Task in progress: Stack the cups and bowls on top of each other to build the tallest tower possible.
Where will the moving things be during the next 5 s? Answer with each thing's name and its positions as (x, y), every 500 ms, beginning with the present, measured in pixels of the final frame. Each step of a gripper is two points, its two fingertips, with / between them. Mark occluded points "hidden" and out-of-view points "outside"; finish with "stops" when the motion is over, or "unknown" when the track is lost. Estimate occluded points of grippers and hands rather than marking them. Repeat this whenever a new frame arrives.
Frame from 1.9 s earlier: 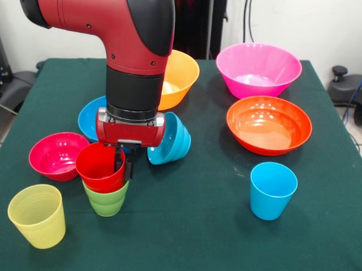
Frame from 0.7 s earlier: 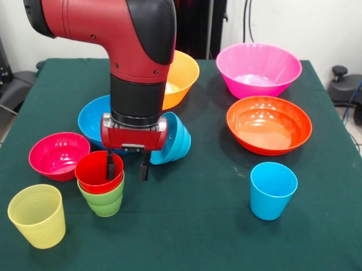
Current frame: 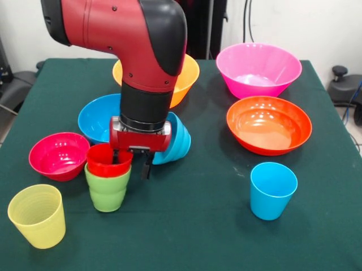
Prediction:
red cup: (109, 169) (88, 169) (70, 169) (83, 173) (94, 172) (111, 174) (134, 177) (163, 177) (184, 173) (186, 170) (180, 169)
green cup: (107, 185) (86, 184) (69, 185) (82, 188) (93, 186) (111, 188) (134, 192) (162, 191) (182, 188) (184, 184) (179, 183)
gripper: (144, 181)/(122, 180) (132, 181)/(117, 180) (93, 184)/(93, 184) (104, 186)/(104, 186) (118, 184)/(118, 184) (133, 186)/(133, 186) (155, 189)/(155, 189) (183, 190)/(183, 190) (208, 185)/(208, 185) (207, 183)/(207, 183) (200, 183)/(198, 183)

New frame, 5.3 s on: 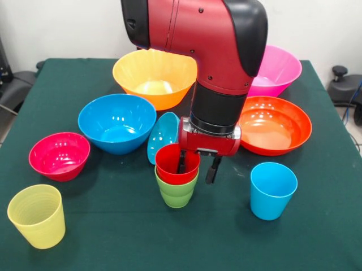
red cup: (178, 171) (178, 171) (178, 170) (179, 168) (180, 163) stops
green cup: (176, 184) (176, 184) (177, 184) (178, 181) (179, 177) stops
gripper: (209, 185)/(187, 182) (208, 184)/(186, 182) (208, 184)/(186, 181) (207, 176)/(186, 173) (206, 163)/(185, 160) (212, 166)/(188, 162) (224, 173)/(197, 169) (238, 180)/(210, 176) (256, 190)/(229, 187) (264, 193)/(239, 191) (264, 189)/(240, 187)

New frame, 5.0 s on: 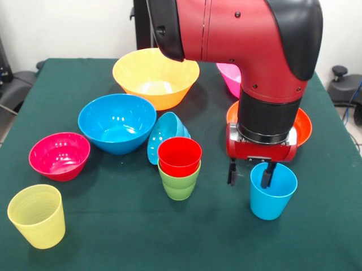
blue cup: (272, 190) (269, 187) (270, 182) (281, 184) (285, 180) (289, 167) (293, 159) (282, 151) (257, 139) (230, 126) (186, 111)
gripper: (264, 189)/(240, 187) (262, 186)/(239, 184) (261, 186)/(242, 185) (264, 190)/(264, 190) (266, 188)/(266, 188) (270, 171)/(270, 171) (272, 166)/(272, 166) (261, 159)/(261, 159) (239, 144)/(239, 144) (205, 135)/(205, 135) (163, 119)/(163, 119)

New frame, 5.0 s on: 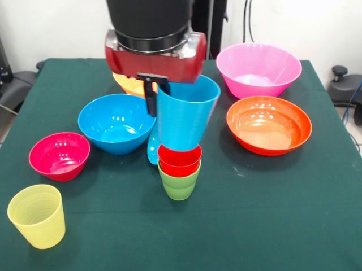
blue cup: (186, 111) (163, 117) (156, 125) (162, 125) (165, 121) (168, 116) (174, 117) (180, 123) (185, 127) (186, 128) (188, 127)
gripper: (163, 119)/(163, 119) (139, 121)/(139, 121) (133, 131)/(133, 131) (143, 130)/(143, 130) (145, 127)/(145, 127) (148, 120)/(148, 120) (155, 122)/(155, 122) (162, 129)/(162, 129) (166, 133)/(166, 133) (167, 133)/(167, 133) (169, 133)/(169, 133)

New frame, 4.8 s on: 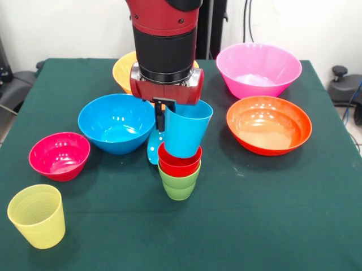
red cup: (180, 163) (180, 163) (180, 163) (180, 163) (180, 163) (180, 163) (180, 163) (180, 162) (179, 157) (178, 153) (178, 156)
green cup: (179, 177) (179, 177) (179, 177) (179, 177) (179, 177) (179, 177) (179, 177) (179, 176) (179, 172) stops
gripper: (168, 133)/(168, 133) (170, 131)/(170, 131) (171, 133)/(171, 133) (170, 137)/(170, 137) (169, 140)/(169, 140) (168, 140)/(168, 140) (168, 140)/(168, 140) (169, 139)/(169, 139) (168, 134)/(168, 134) (162, 131)/(162, 131) (163, 138)/(163, 138)

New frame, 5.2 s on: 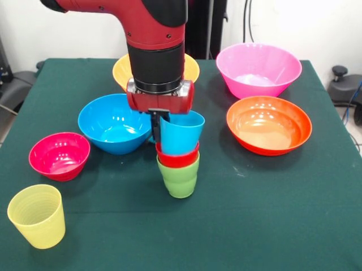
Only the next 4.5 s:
red cup: (178, 158) (187, 166) (194, 167) stops
green cup: (179, 173) (186, 179) (192, 181) stops
blue cup: (181, 134) (193, 142) (201, 142) (203, 143) (199, 151) (196, 156) (195, 158) stops
gripper: (165, 144)/(165, 144) (181, 151)/(181, 151) (184, 151)/(184, 151) (188, 151)/(187, 151) (205, 151)/(182, 151) (203, 152)/(180, 152) (195, 159)/(170, 159) (190, 163)/(164, 162) stops

